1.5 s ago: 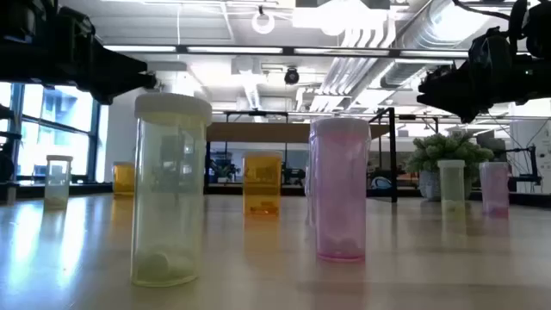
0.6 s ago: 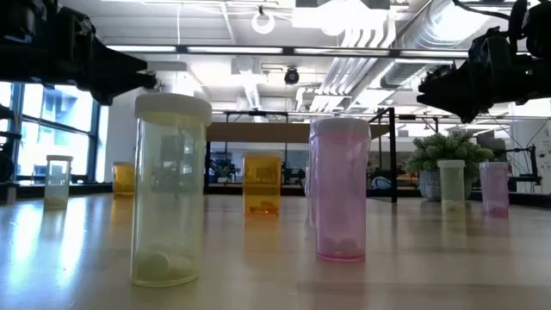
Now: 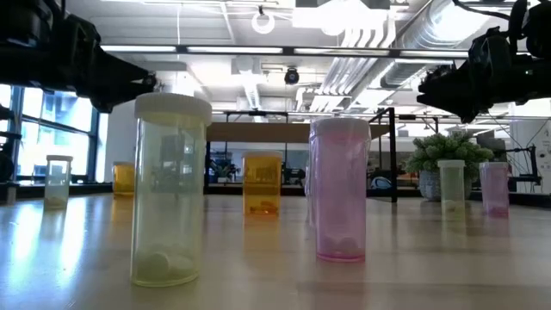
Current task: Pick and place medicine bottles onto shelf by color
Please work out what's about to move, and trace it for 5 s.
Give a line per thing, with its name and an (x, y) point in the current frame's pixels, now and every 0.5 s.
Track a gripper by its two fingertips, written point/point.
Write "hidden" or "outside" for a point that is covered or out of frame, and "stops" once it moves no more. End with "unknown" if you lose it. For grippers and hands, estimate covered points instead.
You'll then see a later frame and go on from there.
pale yellow pill bottle: (58, 183) (58, 183) (58, 183) (58, 183) (58, 183) (58, 183) (58, 183) (58, 183) (58, 183) (77, 166) (136, 115)
robot's left gripper: (154, 91)/(149, 77) (154, 75)/(144, 62) (161, 64)/(155, 43) (157, 60)/(149, 37) (107, 104)/(92, 86) (92, 134)/(92, 122) (64, 158)/(66, 154) (57, 166)/(60, 167) (56, 169)/(57, 169) (65, 161)/(65, 161) (177, 78)/(181, 73)

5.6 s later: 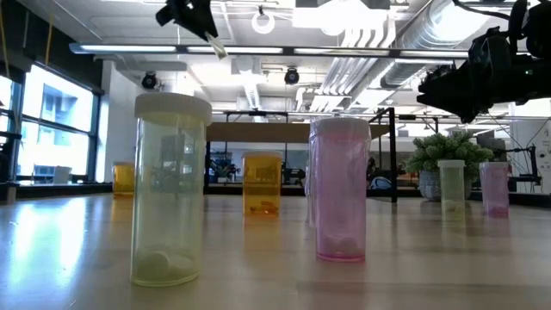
pale yellow pill bottle: (216, 45) (226, 69) (229, 101) (227, 117) stops
robot's left gripper: (210, 41)/(216, 38) (221, 66)/(227, 63) (222, 96)/(228, 94) (222, 115)/(228, 115) (221, 115)/(227, 115) (224, 114)/(233, 114) (230, 82)/(239, 80) (238, 74)/(245, 71) (237, 71)/(242, 68) (230, 94)/(235, 88) (219, 115)/(222, 107)

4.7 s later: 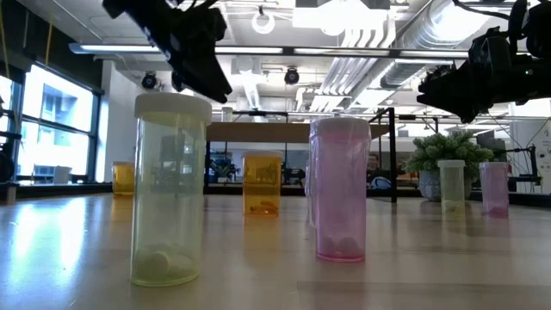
pink pill bottle: (319, 193) (319, 193) (319, 193) (319, 193) (319, 193) (319, 193) (319, 192) (317, 187) (315, 181) (308, 162) (293, 120)
robot's left gripper: (226, 102)/(230, 94) (217, 121)/(219, 114) (222, 118)/(224, 111) stops
robot's right gripper: (417, 92)/(415, 101) (417, 83)/(415, 95) (422, 43)/(417, 65) (395, 33)/(391, 54) (361, 57)/(351, 76) (341, 105)/(330, 117) (321, 142)/(314, 148) (316, 165)/(310, 169) (316, 167)/(312, 169) (287, 129)/(286, 132) (260, 83)/(262, 86)

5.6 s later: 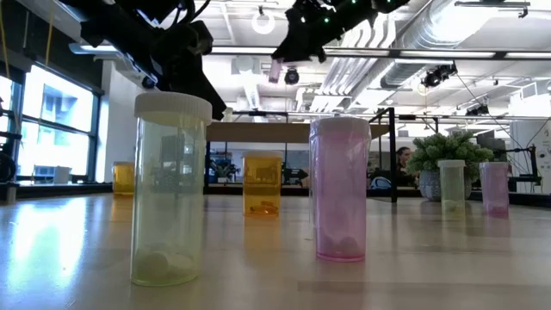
pink pill bottle: (275, 71) (279, 82) (264, 115) stops
robot's left gripper: (223, 117)/(225, 110) (223, 117)/(225, 110) (223, 117)/(225, 110) (223, 117)/(225, 110) (222, 117)/(225, 110) (222, 118)/(225, 110) (222, 118)/(224, 111) (220, 120)/(225, 113) (232, 101)/(230, 85) (247, 103)/(240, 91) (261, 134)/(256, 129)
robot's right gripper: (274, 56)/(278, 59) (275, 74)/(279, 77) (260, 104)/(265, 106) (260, 107)/(264, 109) (260, 110)/(264, 112) (259, 109)/(266, 112) (265, 87)/(272, 91) (287, 56)/(292, 60) (315, 29)/(319, 35) (334, 0)/(337, 10) outside/(337, 8)

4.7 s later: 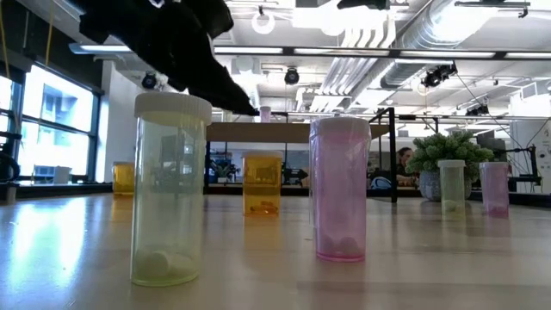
orange pill bottle: (262, 183) (262, 183) (262, 183) (262, 183) (262, 182) (263, 173) (267, 132) (271, 91) (267, 65) (270, 52) (271, 43)
robot's left gripper: (254, 113)/(248, 105) (263, 147)/(259, 144) (269, 162)/(268, 160) (272, 172)/(272, 171) (274, 170)/(274, 169) (276, 164)/(276, 161) (281, 135)/(283, 130) (276, 83)/(279, 75) (269, 57)/(274, 47) (271, 42)/(276, 33) (271, 35)/(277, 26)
robot's right gripper: outside/(337, 9) outside/(338, 9) outside/(338, 9) outside/(338, 10) outside/(338, 10) (337, 1)/(339, 11) outside/(341, 16) outside/(340, 18) (315, 25)/(310, 42) (290, 33)/(286, 49) (278, 39)/(275, 55)

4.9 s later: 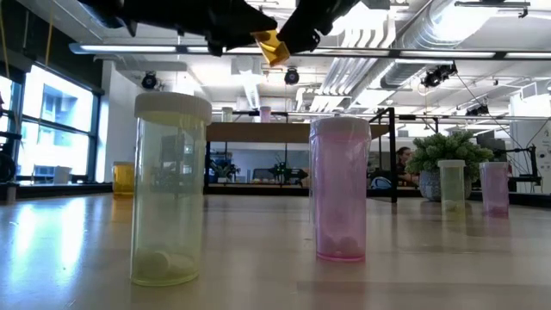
orange pill bottle: (270, 45) (272, 37) (272, 37) (276, 36) (293, 24) (317, 18) (316, 53) (312, 79) (304, 100) (299, 118) (299, 119)
robot's left gripper: (271, 36)/(277, 27) (271, 30)/(277, 21) (271, 27)/(277, 18) (268, 32)/(277, 21) (259, 26)/(271, 14) (260, 30)/(271, 19) (259, 33)/(271, 23) stops
robot's right gripper: (279, 39)/(276, 55) (274, 35)/(272, 49) (274, 38)/(272, 47) (275, 43)/(275, 51) (292, 26)/(293, 33) (317, 27)/(320, 32) (310, 70)/(315, 75) (305, 77)/(313, 82) (295, 104)/(305, 108) (293, 123)/(304, 125) (294, 125)/(307, 128)

